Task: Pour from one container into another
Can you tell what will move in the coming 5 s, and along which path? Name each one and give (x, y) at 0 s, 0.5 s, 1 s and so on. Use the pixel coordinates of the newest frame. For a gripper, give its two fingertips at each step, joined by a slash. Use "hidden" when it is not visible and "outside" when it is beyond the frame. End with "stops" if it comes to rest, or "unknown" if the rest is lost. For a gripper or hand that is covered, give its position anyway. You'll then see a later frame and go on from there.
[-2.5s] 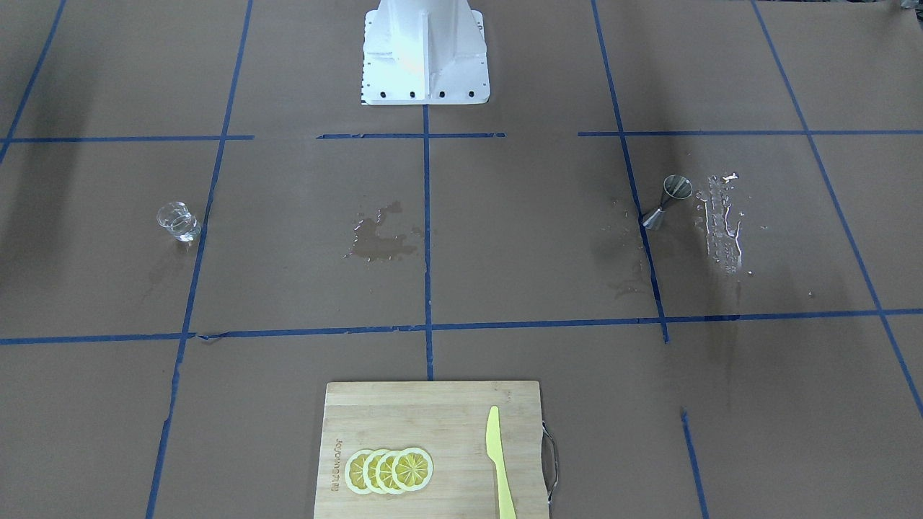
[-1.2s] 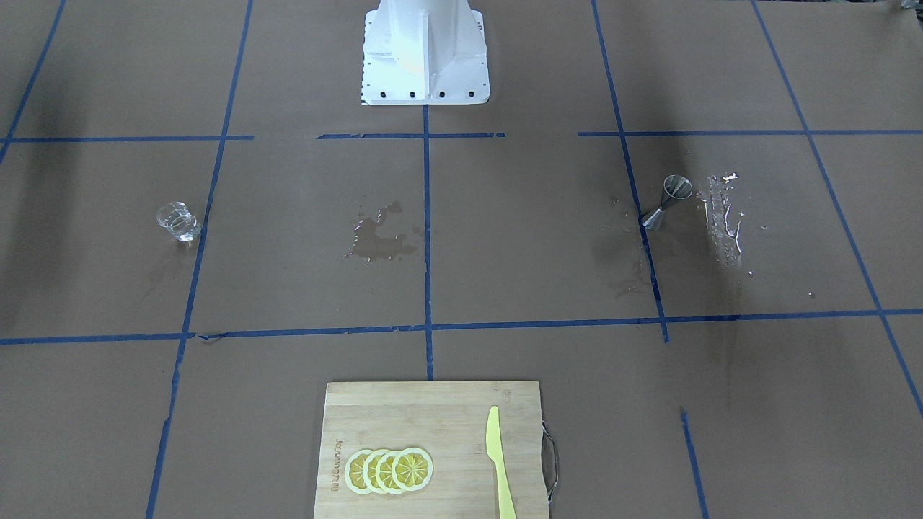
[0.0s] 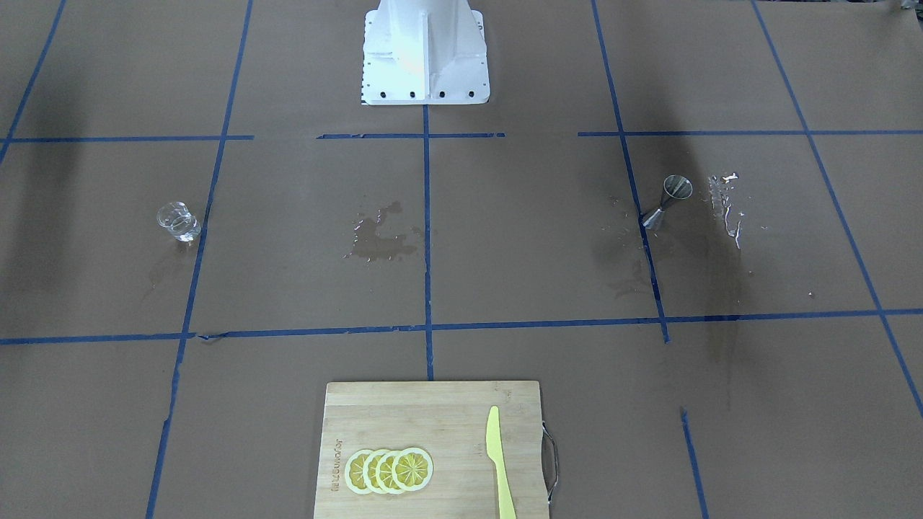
robot's left gripper: outside outside/(895, 183) (854, 222)/(800, 196) (789, 221)/(736, 200) (738, 207)/(686, 191) (707, 197)/(656, 184) (700, 208)/(651, 197) (690, 215)/(642, 204) (679, 216)/(640, 207) stops

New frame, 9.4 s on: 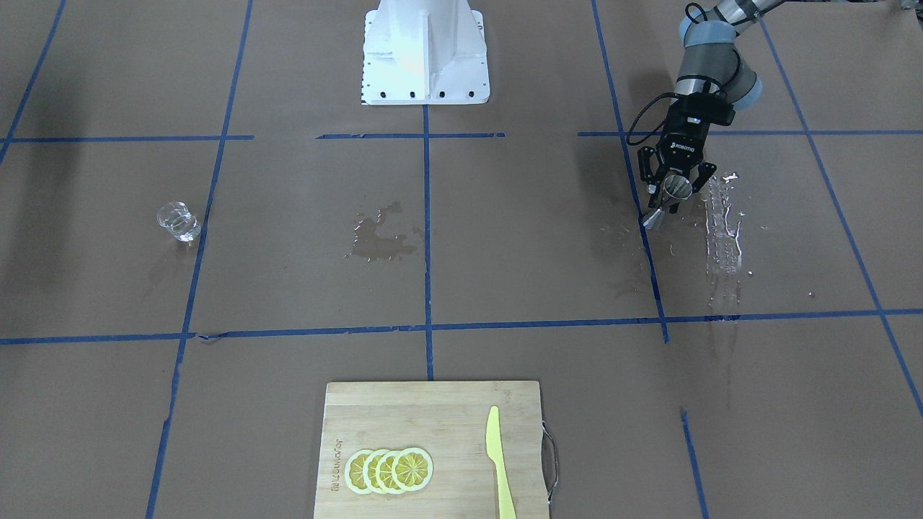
steel jigger: (666, 202) (668, 200) (670, 198) (669, 194) (667, 188) (656, 180) (630, 166) (509, 188) (458, 194) (443, 192) (436, 188)
robot's left gripper: (671, 214)/(652, 209) (669, 214)/(656, 211) (668, 212)/(658, 209) (671, 207)/(661, 204) (667, 204)/(657, 200) (653, 193)/(643, 186) (596, 180)/(590, 171) (506, 203)/(503, 194) (446, 210)/(444, 200) (425, 200)/(423, 190) (426, 200)/(424, 190)
robot's right gripper: outside outside outside outside outside outside outside outside outside (3, 236)/outside (113, 229)/(54, 225)

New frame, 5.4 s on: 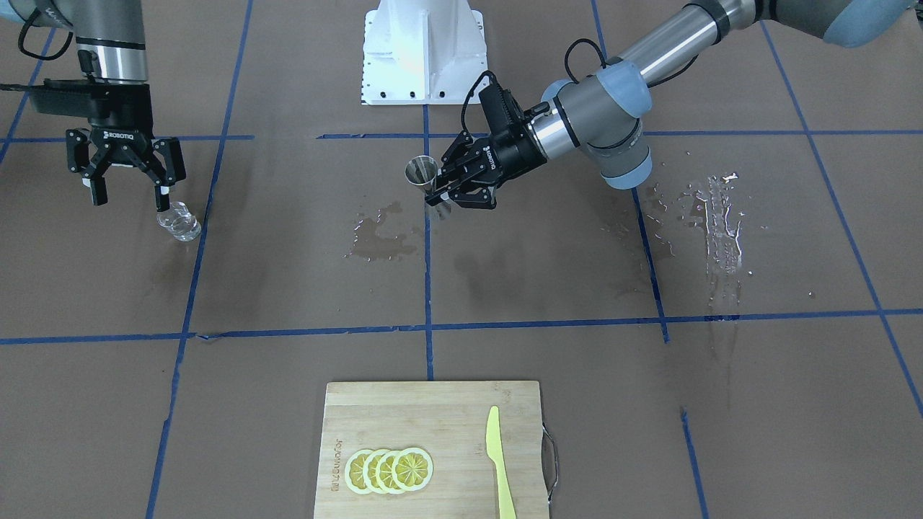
robot's right gripper: (160, 214)/(102, 207) (178, 214)/(121, 206) (180, 218)/(125, 210) (192, 225)/(137, 217) (191, 230)/(137, 222) (195, 233)/(142, 225) (197, 236)/(149, 229) (197, 236)/(153, 230) (196, 236)/(165, 232) (202, 232)/(174, 229) (200, 226)/(171, 223)

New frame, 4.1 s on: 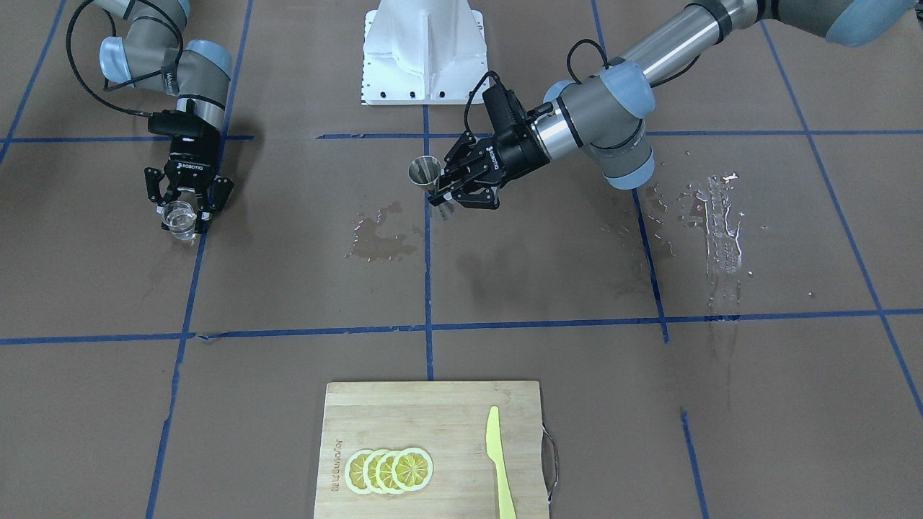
small clear glass cup: (182, 222) (185, 216) (189, 209) (196, 202) (258, 192) (310, 190) (337, 195) (357, 183) (378, 171) (387, 165) (393, 160)
robot's right gripper: (197, 236)/(168, 232) (203, 231)/(175, 228) (199, 225)/(169, 222) (212, 221)/(180, 218) (280, 208)/(246, 206) (327, 210)/(291, 208) (353, 223)/(317, 220) (381, 204)/(348, 201) (394, 189)/(363, 186) (395, 186)/(365, 183) (396, 182)/(367, 178)

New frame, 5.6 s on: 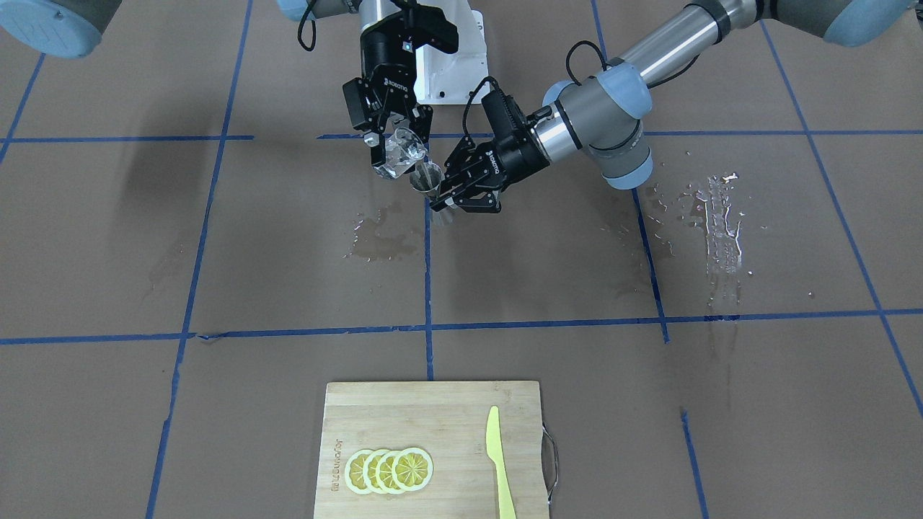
small clear glass cup: (399, 154) (395, 158) (391, 161) (388, 164) (390, 164) (390, 163) (391, 163) (391, 161) (379, 165) (366, 169) (355, 173)
robot's right gripper: (407, 176)/(380, 170) (403, 179)/(379, 171) (396, 184)/(374, 175) (392, 187)/(372, 177) (398, 184)/(380, 174) (396, 185)/(381, 174) (394, 185)/(380, 173) (393, 184)/(379, 172) (402, 183)/(381, 174) (402, 189)/(374, 183) (363, 198)/(331, 193)

